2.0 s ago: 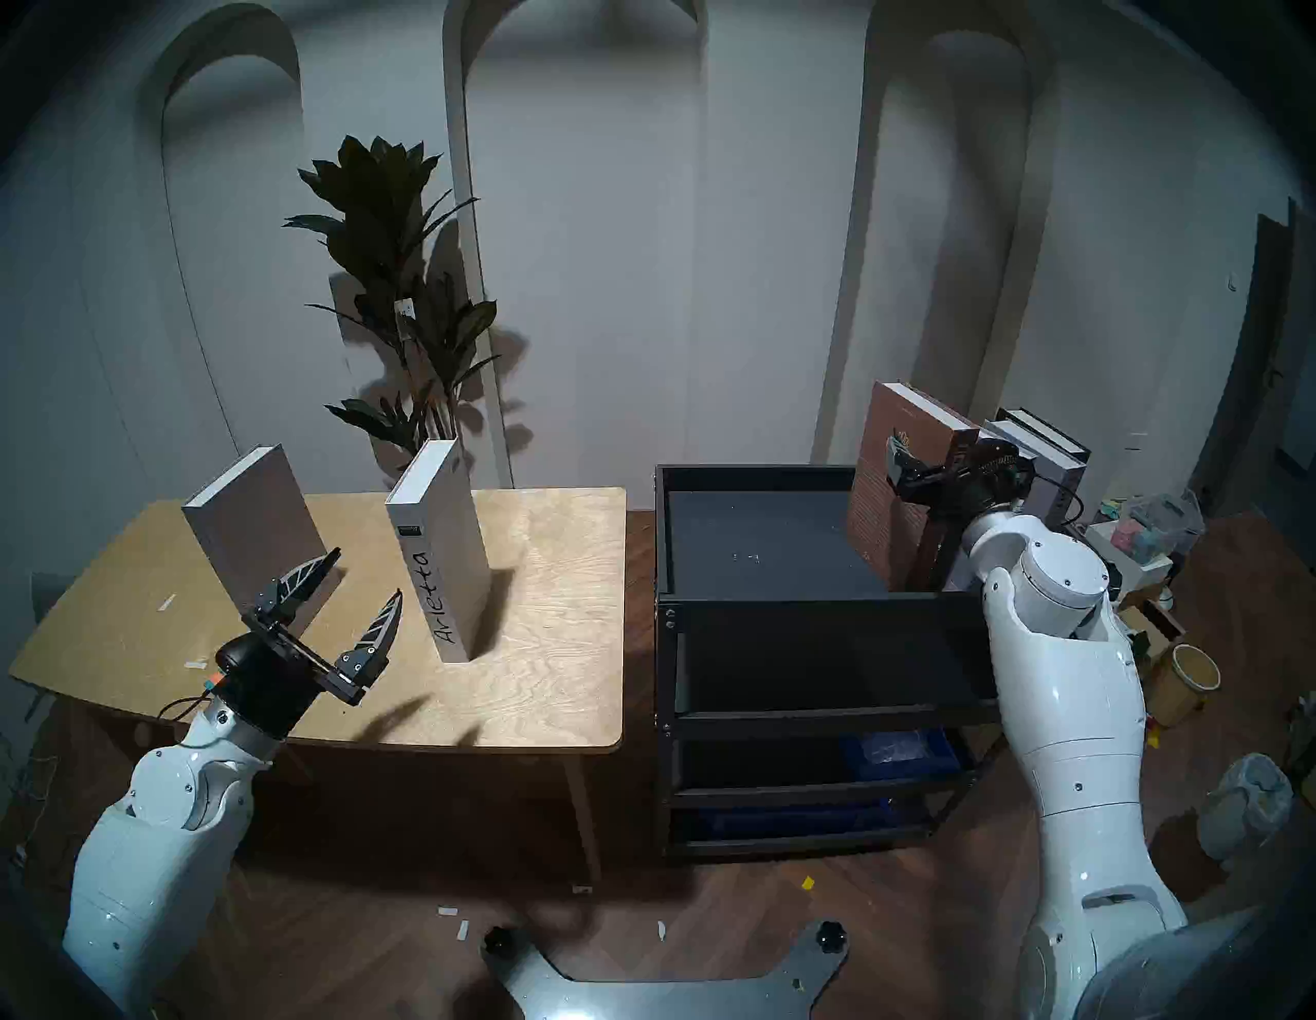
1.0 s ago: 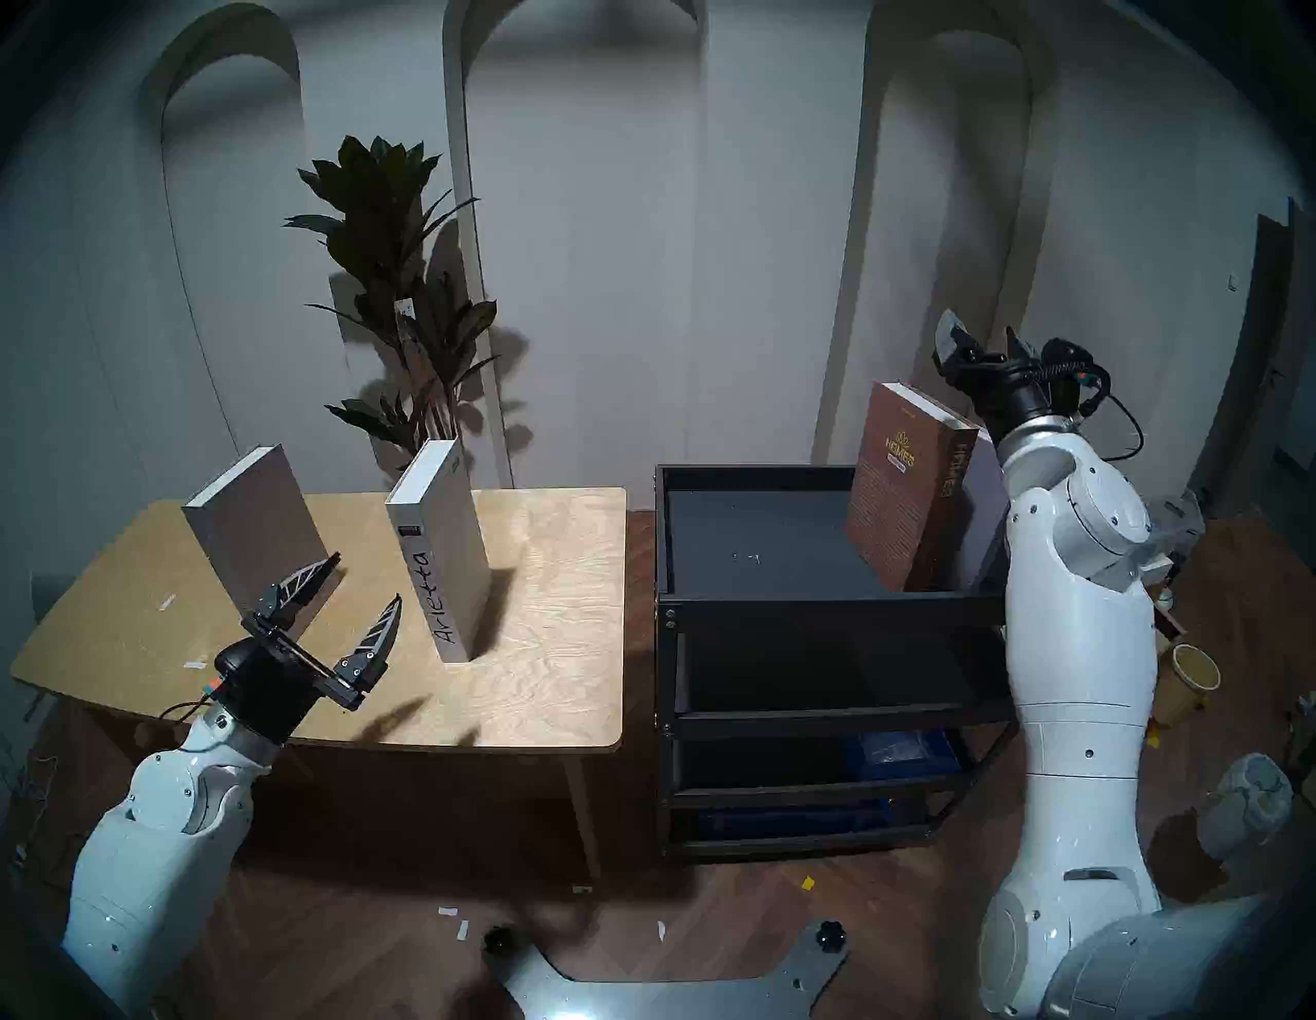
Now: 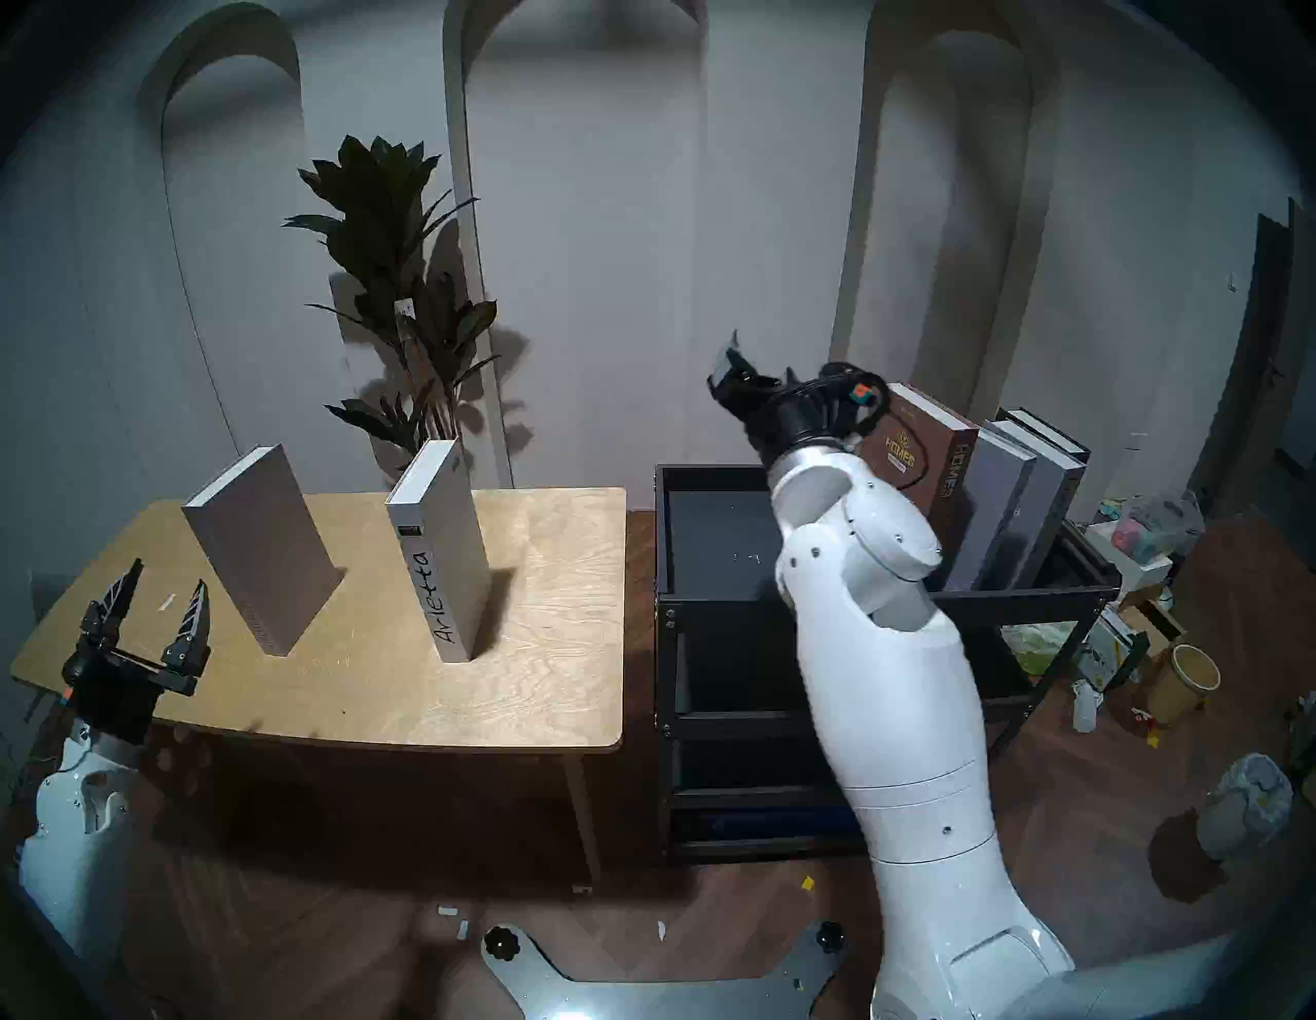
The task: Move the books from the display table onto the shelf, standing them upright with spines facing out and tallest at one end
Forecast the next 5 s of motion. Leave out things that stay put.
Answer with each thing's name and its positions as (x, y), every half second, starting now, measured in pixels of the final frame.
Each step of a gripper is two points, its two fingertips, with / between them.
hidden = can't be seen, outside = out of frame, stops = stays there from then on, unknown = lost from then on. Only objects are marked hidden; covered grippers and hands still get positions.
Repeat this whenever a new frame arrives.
robot's left gripper: (140, 562)/(199, 580) (118, 582)/(172, 597) (106, 586)/(153, 607) (106, 590)/(149, 613) (100, 591)/(141, 618) stops
robot's right gripper: (785, 371)/(731, 341) (689, 420)/(627, 402) (695, 424)/(631, 400) (613, 452)/(543, 438) (547, 476)/(477, 467) (506, 473)/(432, 464) (467, 475)/(388, 469) (459, 476)/(383, 473) (446, 472)/(369, 472) (436, 477)/(360, 480) (436, 491)/(364, 499)

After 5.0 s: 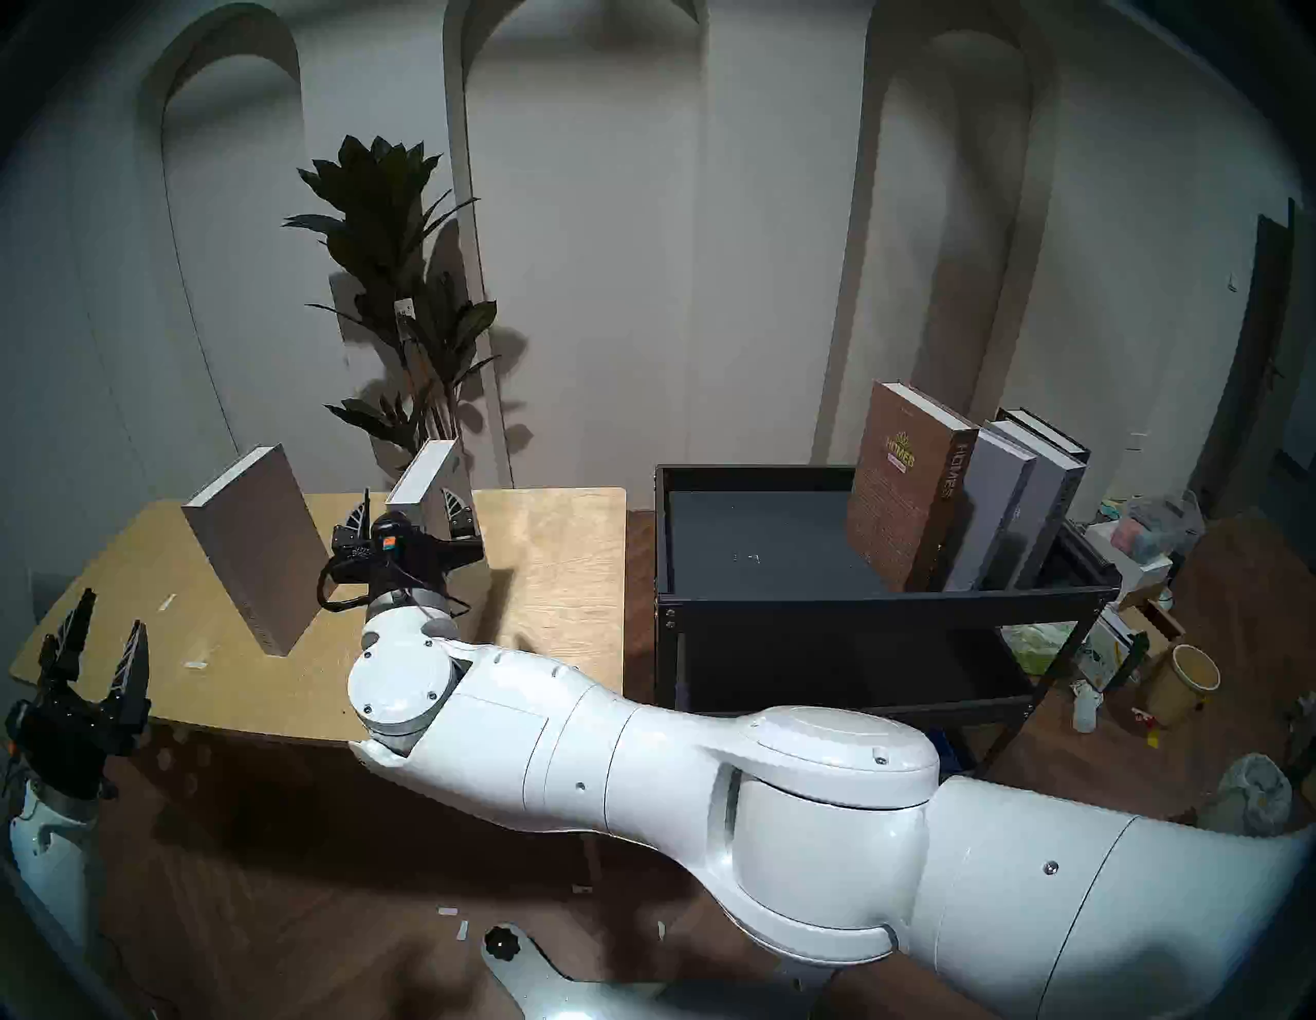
white Arietta book: (440, 549) (447, 546) (455, 538) (466, 511) (480, 450) (496, 378) (547, 350) (592, 335) (646, 333) (697, 345) (736, 392)
robot's right gripper: (436, 491)/(364, 499) (453, 500)/(385, 509) (448, 499)/(424, 502) (464, 478)/(442, 479) (471, 404)/(448, 402) (496, 327)/(471, 325) (548, 280)/(526, 281) (586, 256)/(565, 261) (645, 256)/(623, 260) (703, 264)/(682, 268) (743, 319)/(721, 324)

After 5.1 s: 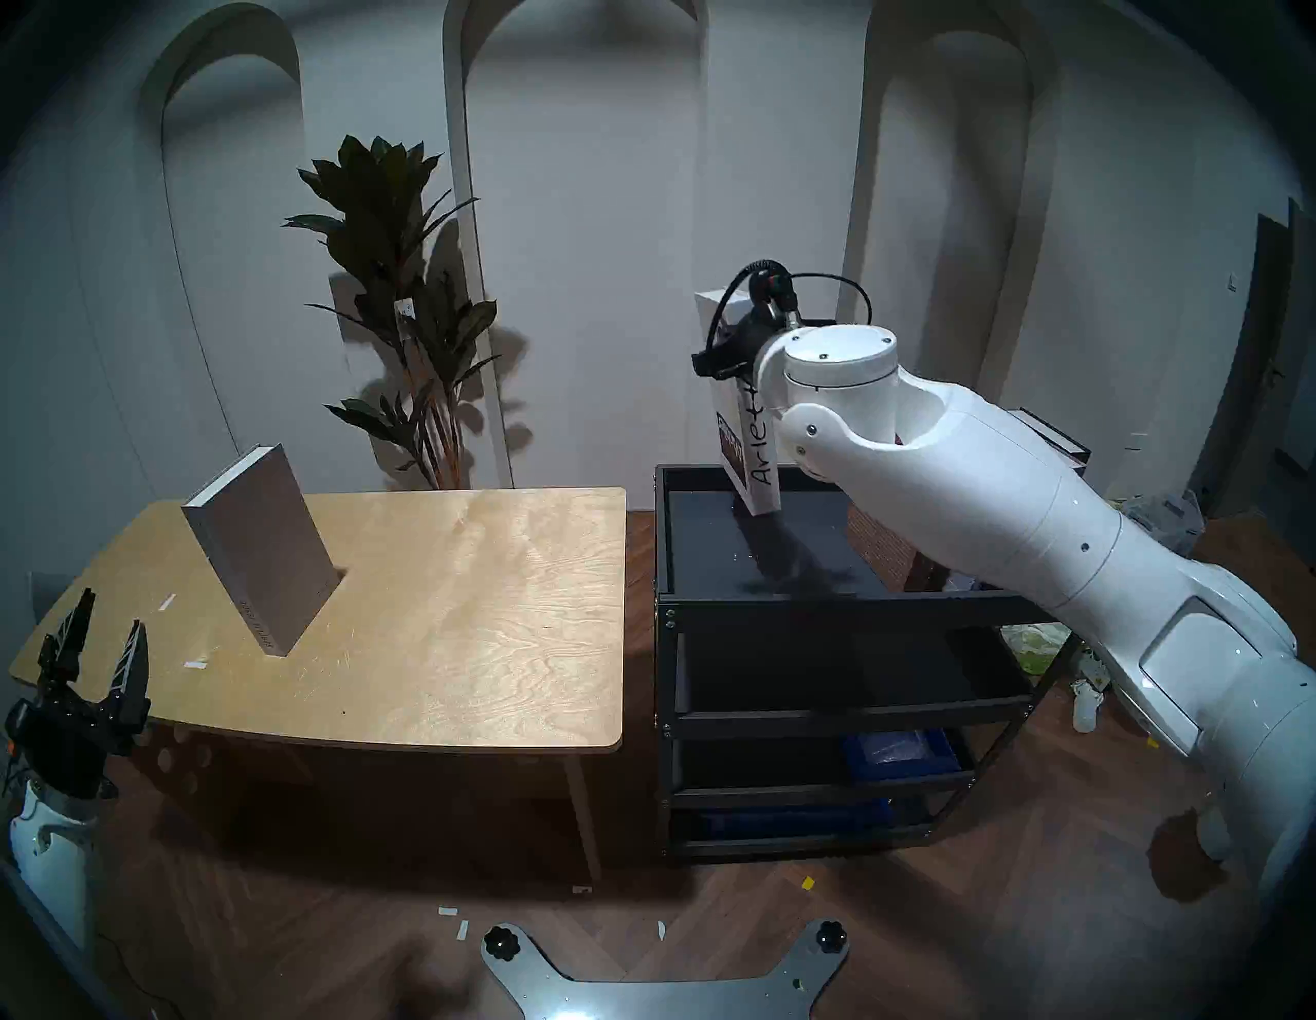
white Arietta book: (740, 401) (783, 420) (828, 429) (835, 439) (810, 443) (828, 465) (836, 473) (844, 481) (851, 485) (858, 485) (866, 485)
robot's right gripper: (749, 327)/(727, 332) (789, 362)/(768, 367) (848, 359)/(824, 361) (859, 380)/(837, 381) (824, 377)/(804, 380) (855, 404)/(834, 405) (861, 402)/(841, 403) (874, 427)/(854, 427) (882, 436)/(861, 437) (889, 440)/(869, 440) (901, 440)/(873, 440)

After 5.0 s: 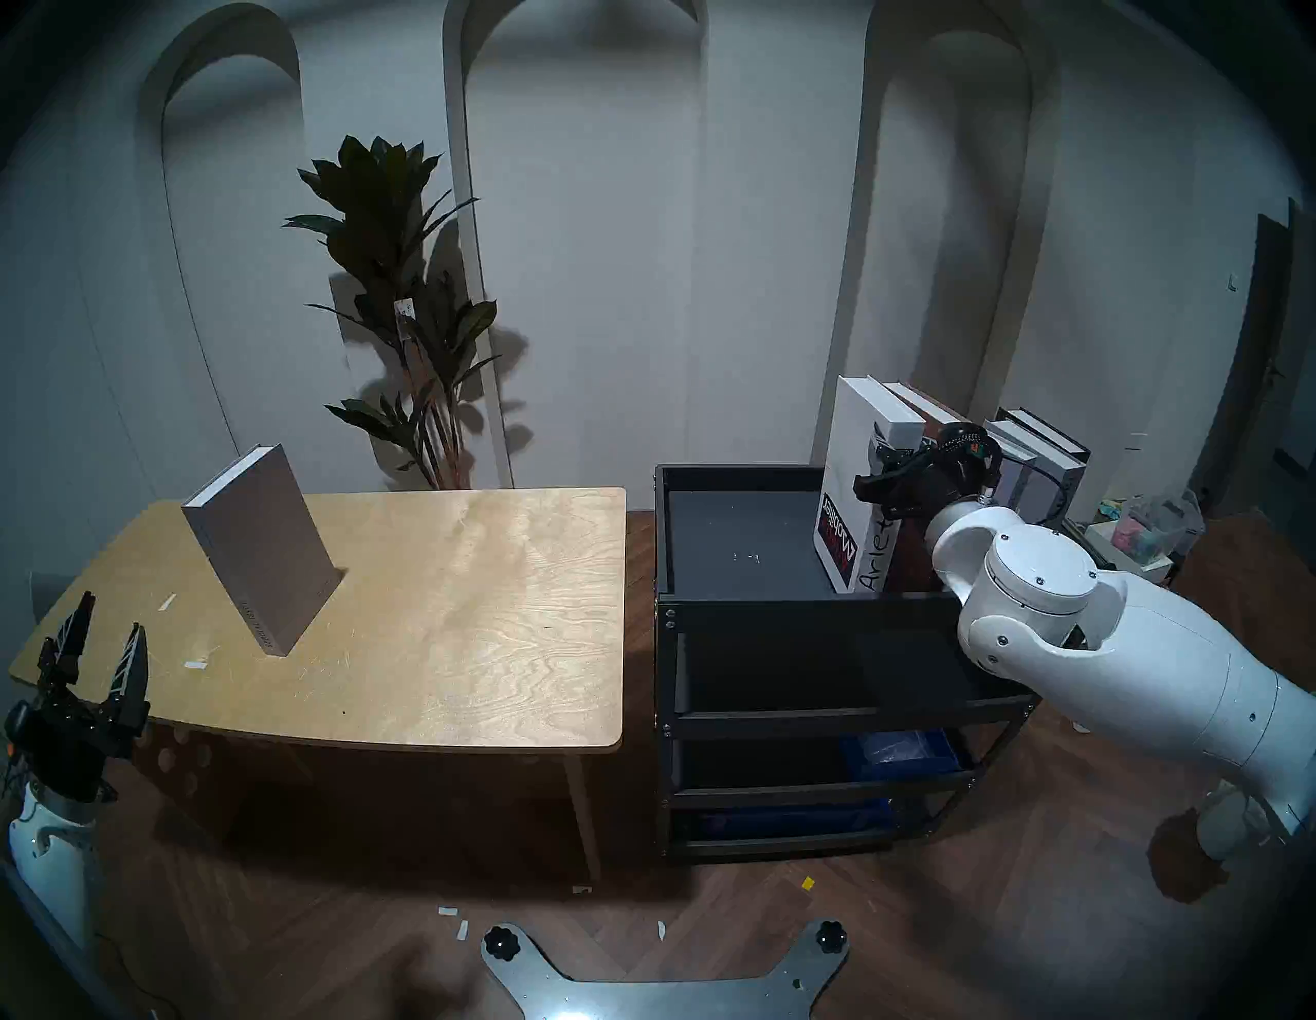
robot's left gripper: (97, 594)/(136, 624) (97, 594)/(136, 624) (97, 594)/(136, 624) (97, 594)/(137, 624) (90, 590)/(127, 620) (128, 583)/(177, 614) (131, 568)/(185, 601) stops
robot's right gripper: (901, 440)/(873, 440) (912, 440)/(878, 440) (926, 430)/(877, 430) (966, 374)/(896, 367) (905, 434)/(835, 430) (880, 549)/(815, 546) (817, 612)/(756, 617) (775, 636)/(715, 645) (757, 631)/(697, 635) (758, 646)/(695, 641) (738, 641)/(673, 639)

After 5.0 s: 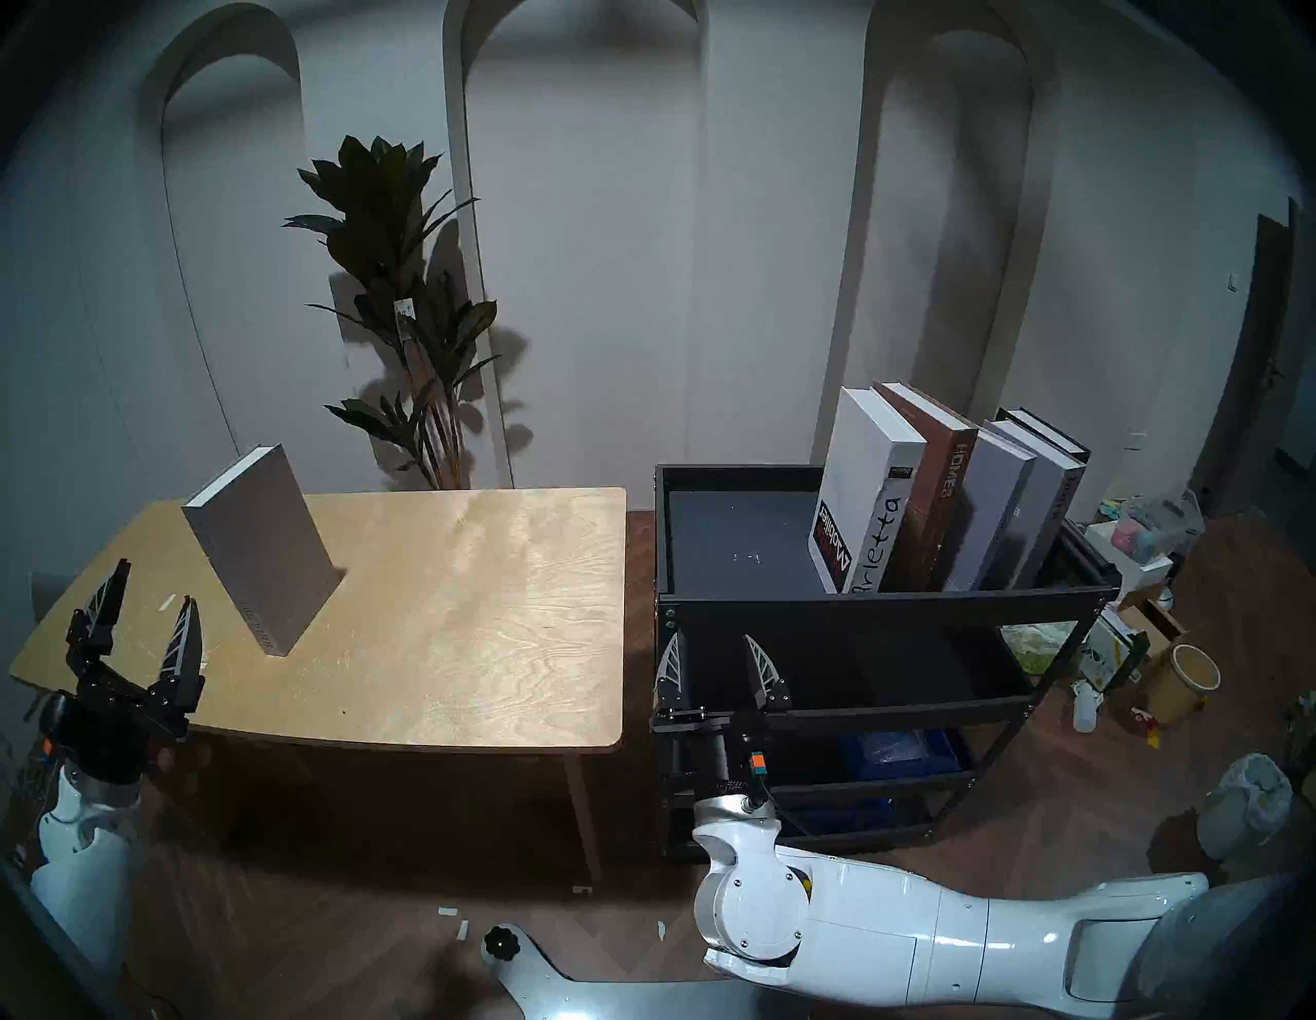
robot's left gripper: (127, 562)/(186, 597) (132, 558)/(191, 593) (162, 555)/(222, 593) (150, 503)/(204, 533) (186, 514)/(240, 535) (178, 487)/(235, 502) (153, 474)/(205, 483) (155, 471)/(203, 480) (181, 477)/(228, 489) (166, 471)/(212, 481) (177, 473)/(223, 483)

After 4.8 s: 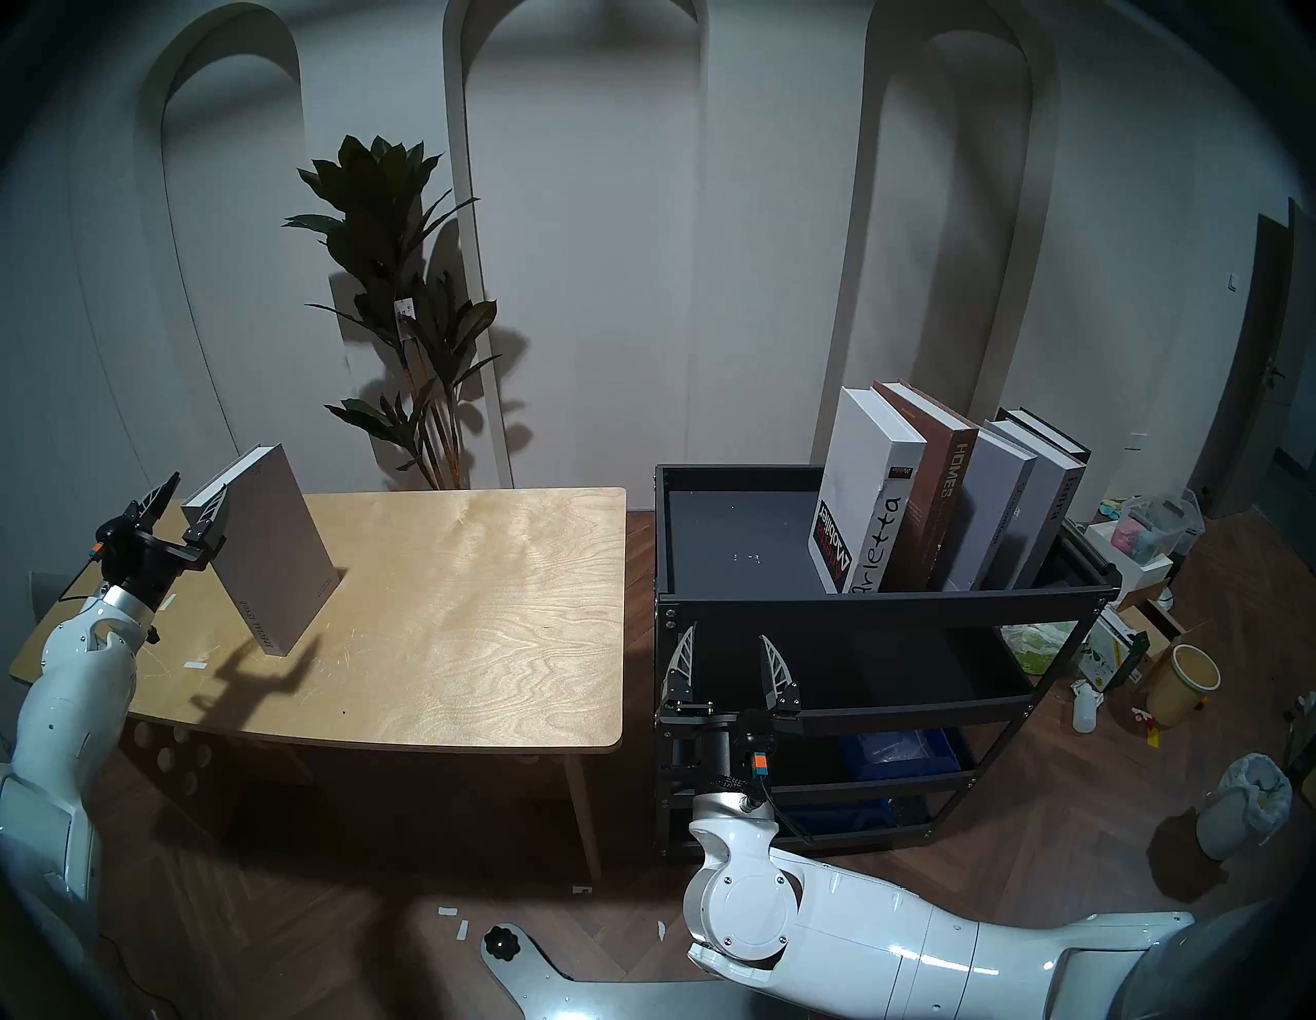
plain grey book: (263, 549) (263, 549) (265, 543) (275, 510) (355, 428) (476, 376) (520, 380) (510, 358) (576, 325) (662, 354) (631, 323)
robot's left gripper: (174, 474)/(221, 485) (179, 475)/(225, 485) (206, 491)/(252, 500) (213, 477)/(231, 474) (281, 386)/(297, 382) (422, 336)/(435, 332) (456, 343)/(468, 337) (445, 324)/(458, 318) (514, 284)/(529, 281) (603, 307)/(620, 308) (621, 307)/(639, 309)

